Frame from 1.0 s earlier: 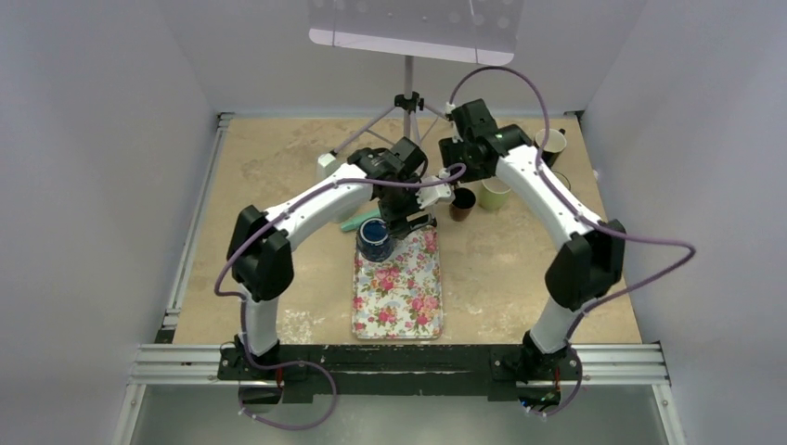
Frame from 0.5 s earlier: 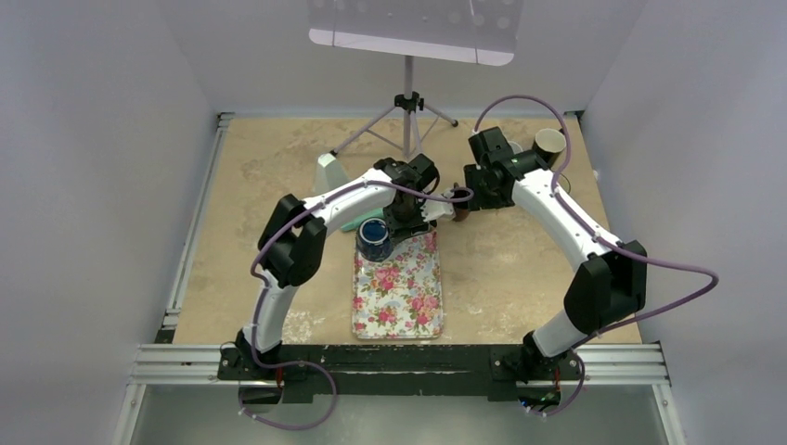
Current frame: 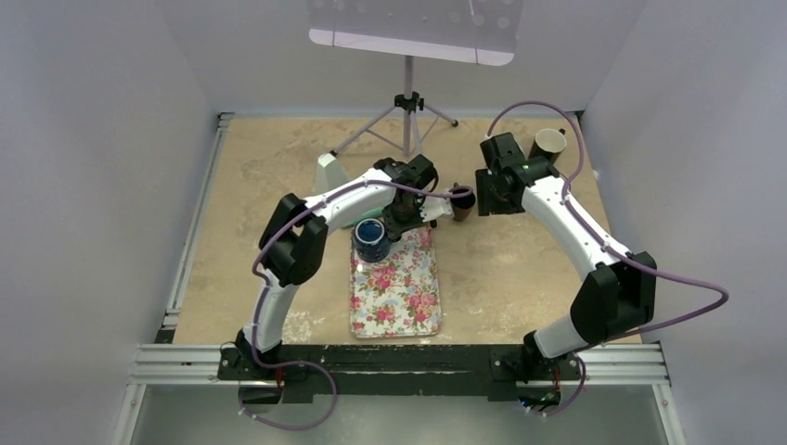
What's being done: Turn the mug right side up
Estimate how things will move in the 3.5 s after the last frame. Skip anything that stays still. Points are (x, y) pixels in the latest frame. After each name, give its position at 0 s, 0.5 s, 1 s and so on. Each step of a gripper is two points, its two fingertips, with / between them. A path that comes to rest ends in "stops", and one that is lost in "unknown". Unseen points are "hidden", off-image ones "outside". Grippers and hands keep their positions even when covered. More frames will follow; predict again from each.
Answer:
dark blue mug: (371, 240) (390, 215) (408, 201) (419, 198) (467, 198) (521, 234) stops
robot's left gripper: (394, 235)/(395, 237) (408, 201)/(410, 203) (424, 179)/(426, 180) (431, 175)/(433, 176) (394, 159)/(419, 179) (364, 183)/(386, 210) (344, 204)/(367, 231) (270, 203)/(307, 216)
robot's right gripper: (487, 213)/(508, 211) (471, 213)/(491, 213) (432, 216)/(438, 216) (413, 209)/(414, 209) (459, 198)/(462, 199) (506, 238)/(510, 239) (498, 232)/(514, 234) (513, 179)/(536, 179)

